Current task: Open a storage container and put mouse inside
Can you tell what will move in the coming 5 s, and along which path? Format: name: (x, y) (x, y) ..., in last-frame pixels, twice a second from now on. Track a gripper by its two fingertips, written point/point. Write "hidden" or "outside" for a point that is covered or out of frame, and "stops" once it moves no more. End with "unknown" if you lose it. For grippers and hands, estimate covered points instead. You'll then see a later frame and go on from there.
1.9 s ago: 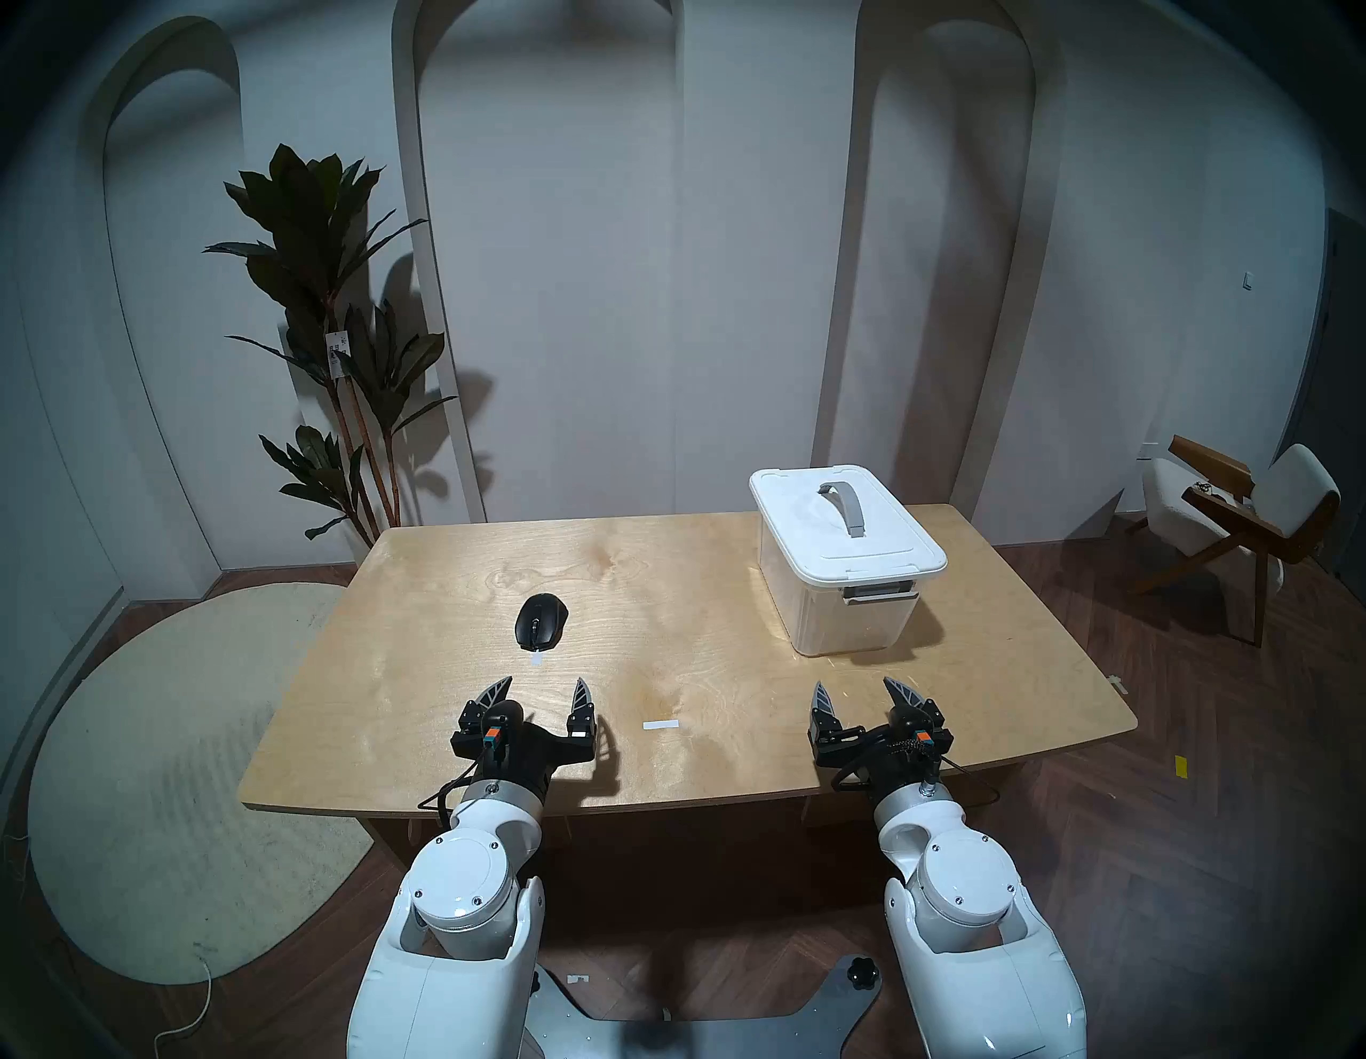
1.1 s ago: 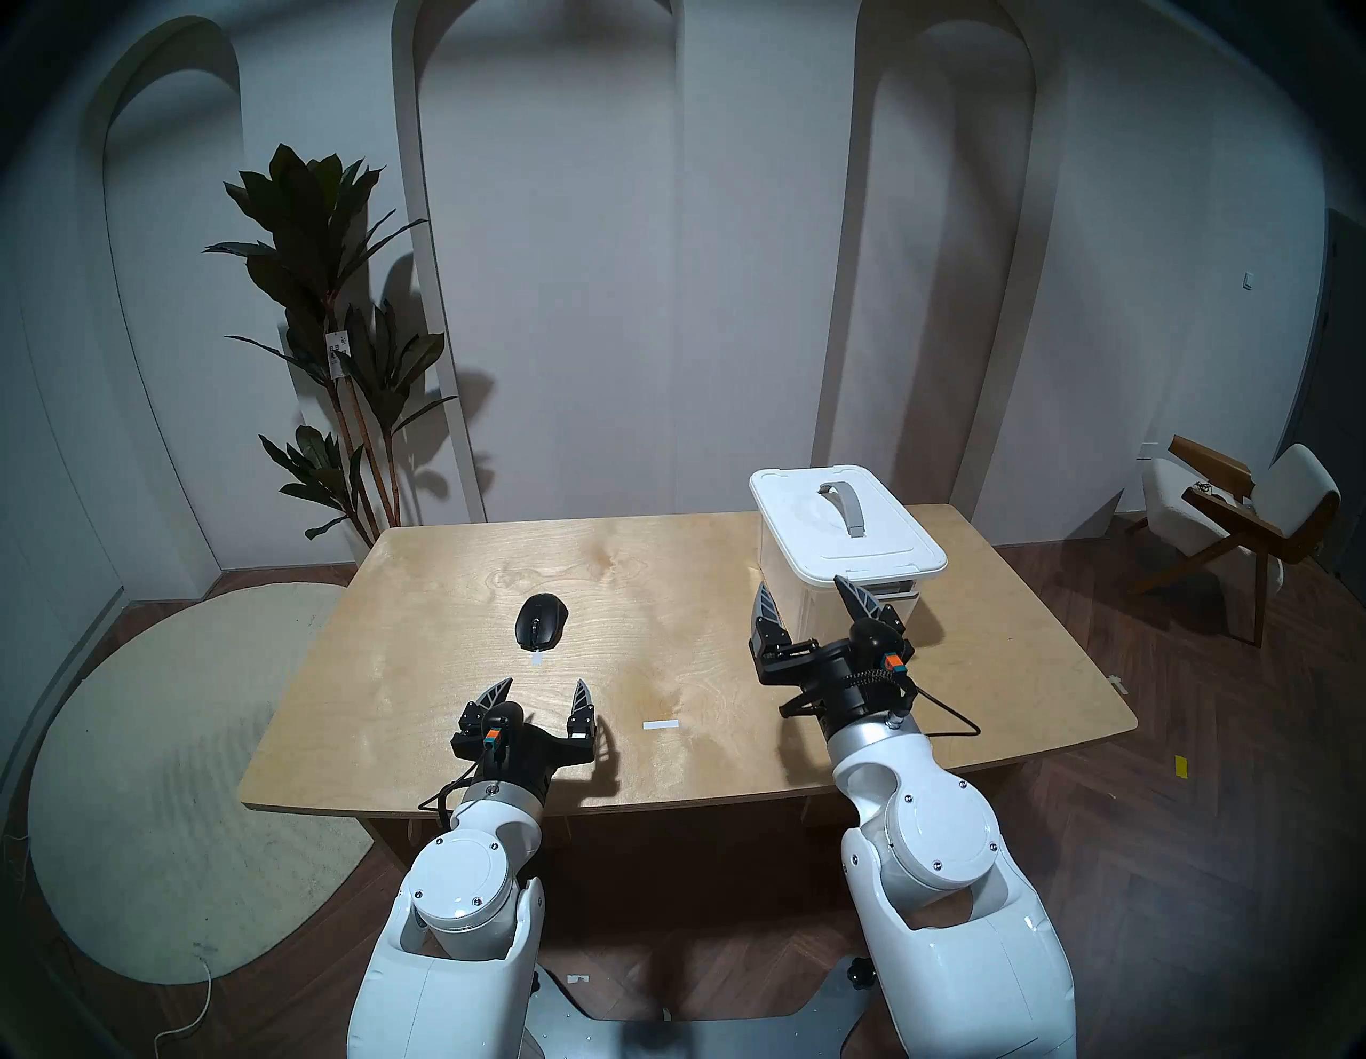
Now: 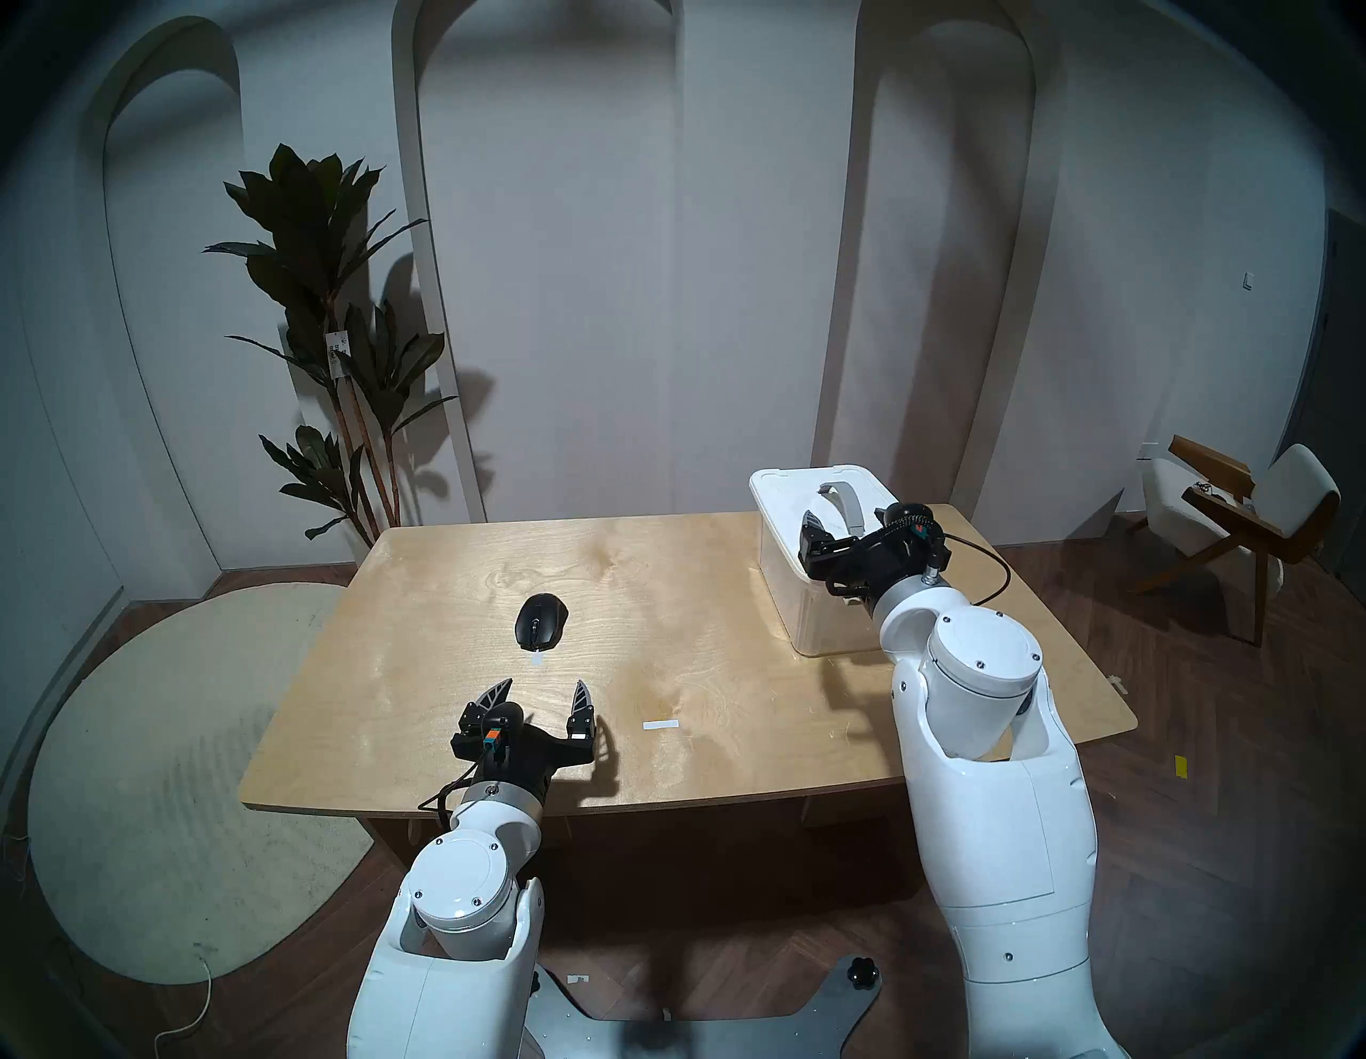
white container lid with grey handle: (845, 521) (845, 521) (845, 521) (845, 521) (845, 521) (837, 508) (835, 476) (861, 441) (931, 456) (1032, 505) (1085, 566)
robot's right gripper: (863, 510)/(799, 513) (882, 505)/(823, 504) (881, 502)/(825, 500) (882, 507)/(829, 502) (857, 510)/(807, 510) (832, 498)/(823, 499) (831, 461)/(820, 462) (845, 420)/(834, 420) (929, 419)/(917, 417) (1072, 474)/(1059, 469) (1110, 554)/(1099, 547)

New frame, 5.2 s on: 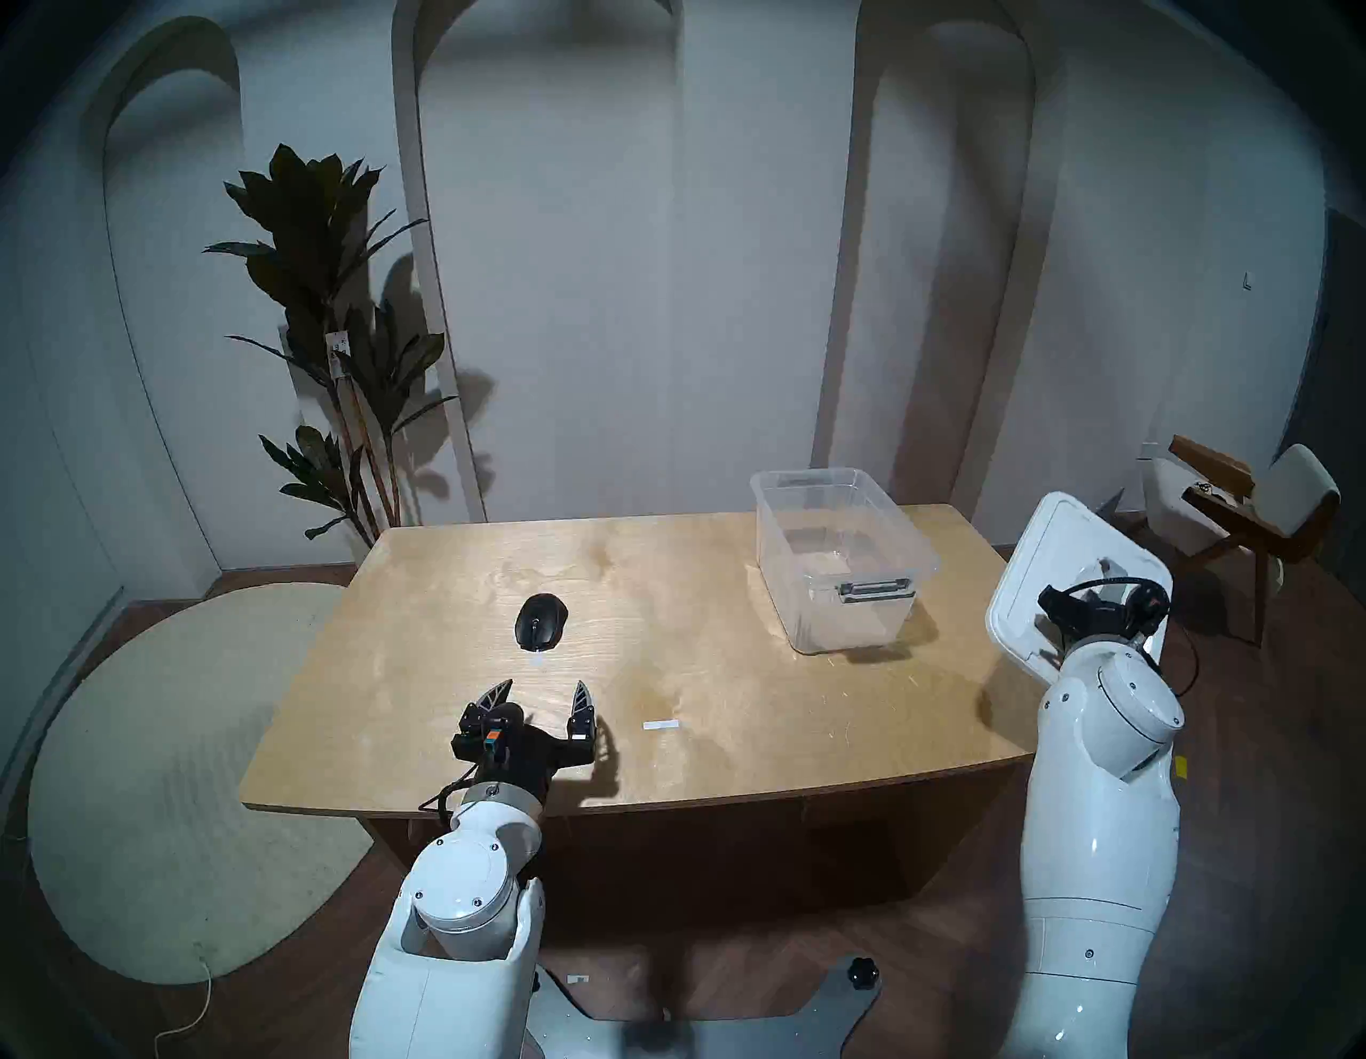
white container lid with grey handle: (1078, 594) (1046, 607) (1026, 615) (1002, 666) (997, 679) stops
robot's left gripper: (507, 685)/(572, 686) (507, 685)/(572, 686) (507, 685)/(572, 686) (507, 685)/(572, 686) (507, 685)/(572, 686) (507, 685)/(572, 686) (508, 685)/(573, 686) (511, 655)/(573, 662) (529, 644)/(588, 652) (514, 648)/(573, 650) (525, 651)/(582, 651)
robot's right gripper: (1098, 586)/(1088, 579) (1067, 608)/(1057, 601) (1037, 618)/(1028, 611) (1019, 644)/(995, 625) (1010, 647)/(961, 615) (1006, 609)/(948, 590) (1027, 602)/(964, 604) (1025, 616)/(965, 628) stops

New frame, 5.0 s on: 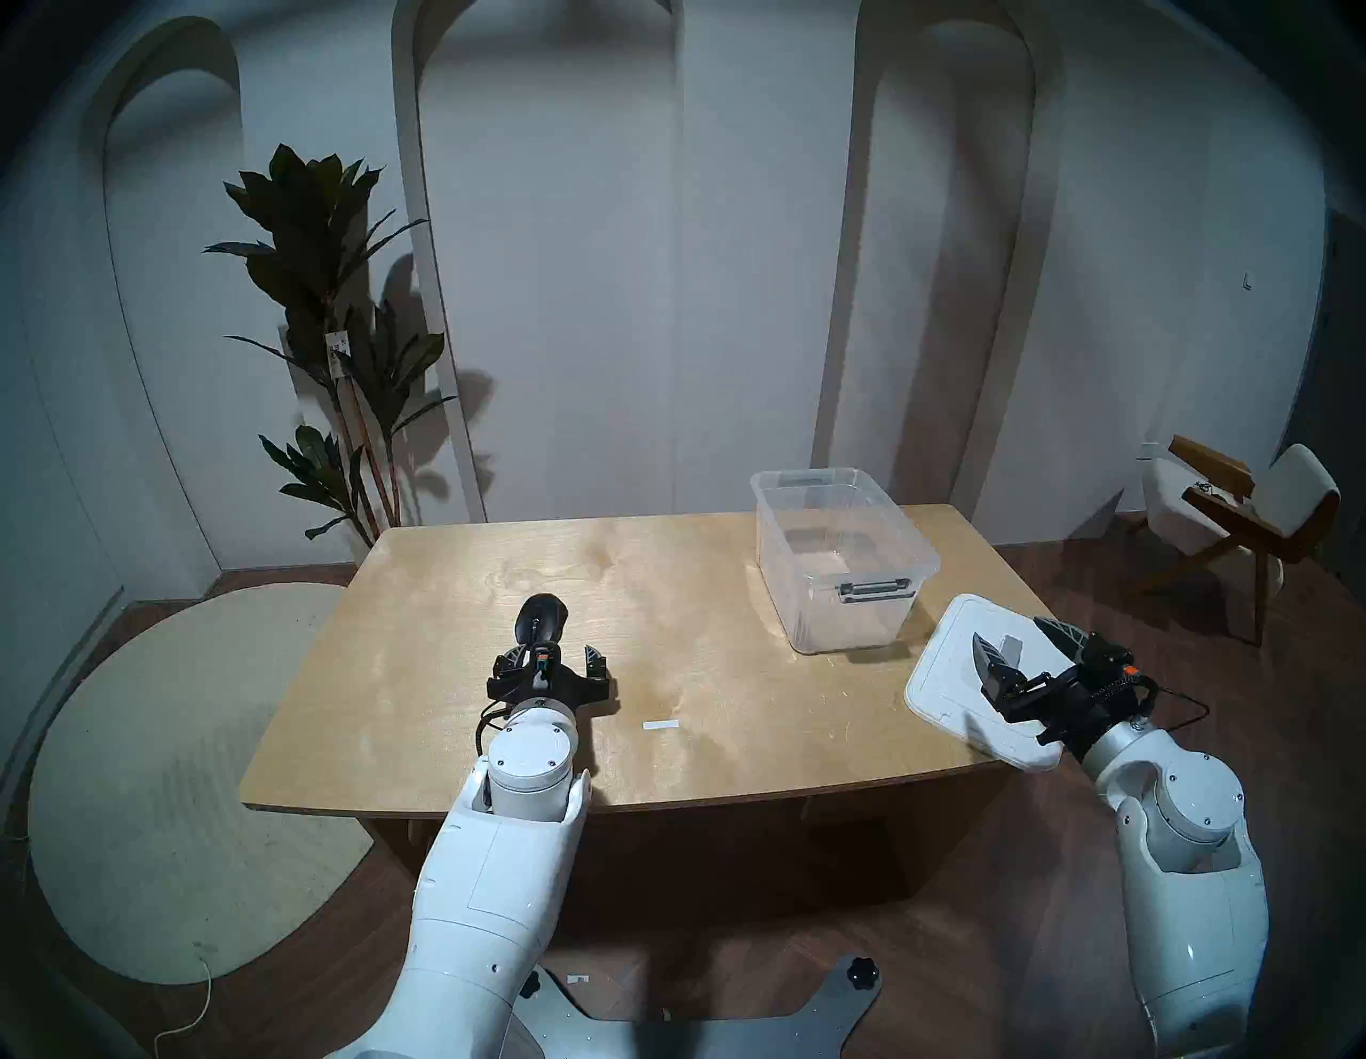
black computer mouse: (540, 621) (540, 621) (540, 621) (546, 617) (542, 610) (551, 606) (554, 603) (550, 598) (576, 552) (634, 480) (740, 430)
robot's left gripper: (524, 651)/(580, 651) (491, 641)/(547, 643) (492, 638)/(547, 638) (508, 632)/(562, 631) (490, 627)/(543, 624) (515, 610)/(566, 612) (521, 604)/(569, 610) (522, 605)/(546, 607) (537, 573)/(561, 578) (602, 479)/(627, 490) (717, 420)/(743, 438)

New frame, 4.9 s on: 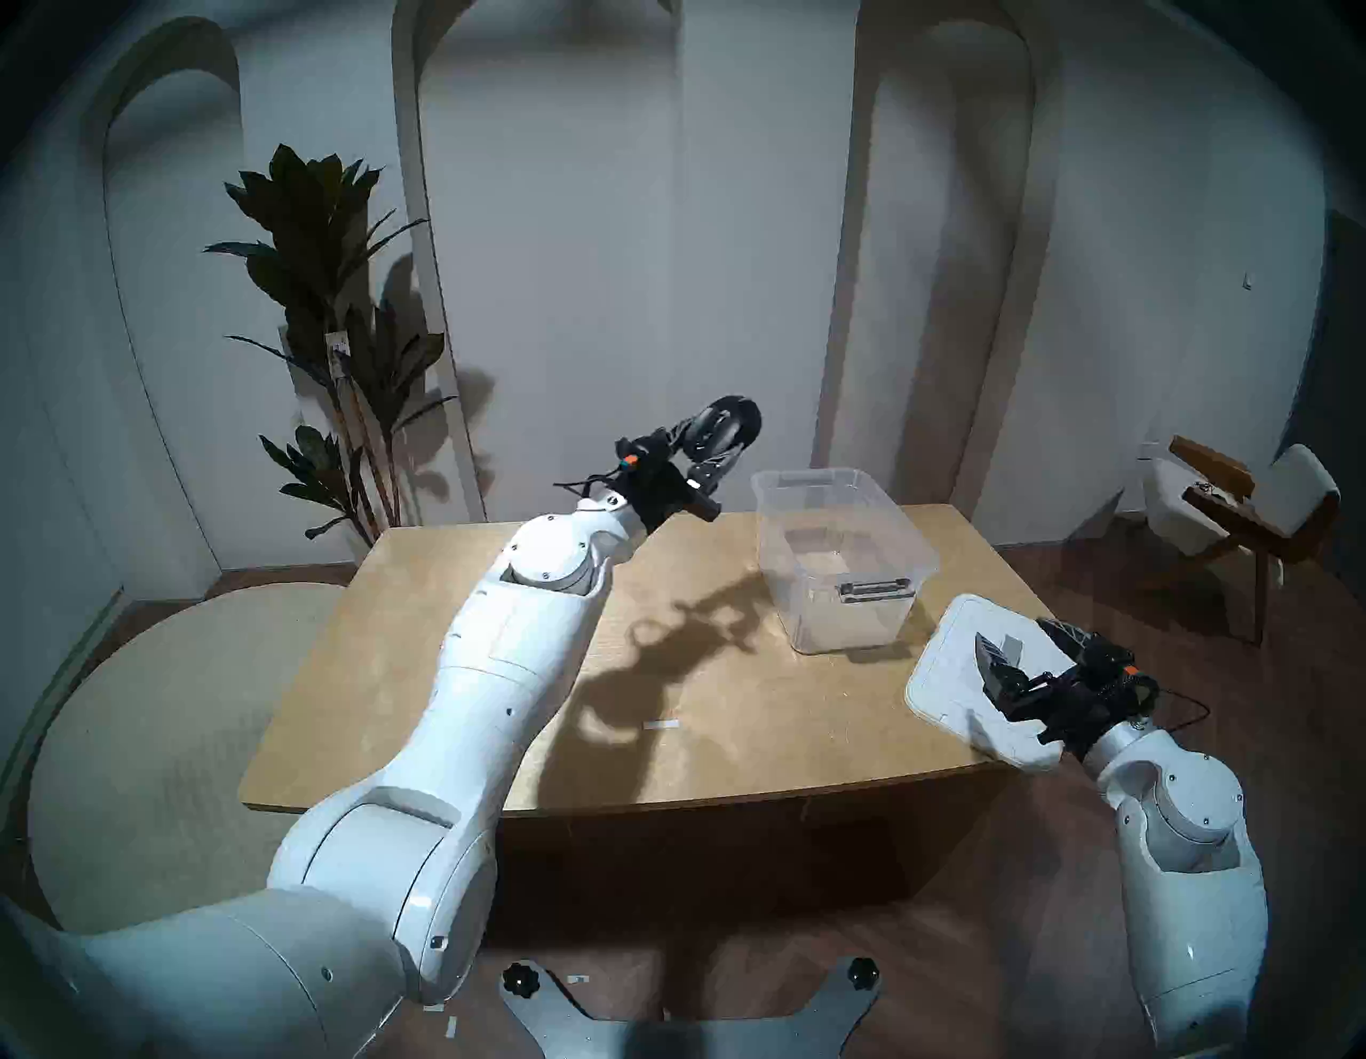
black computer mouse: (721, 427) (815, 444) (824, 501) (832, 559) (839, 604) stops
robot's left gripper: (690, 425)/(716, 440) (793, 430)/(816, 451) (822, 470)/(843, 490) (800, 486)/(842, 523) (759, 404)/(806, 436) (623, 406)/(675, 425) (553, 436)/(608, 451) (507, 462)/(566, 474) (489, 460)/(552, 470) (478, 474)/(544, 489) (497, 503)/(558, 522)

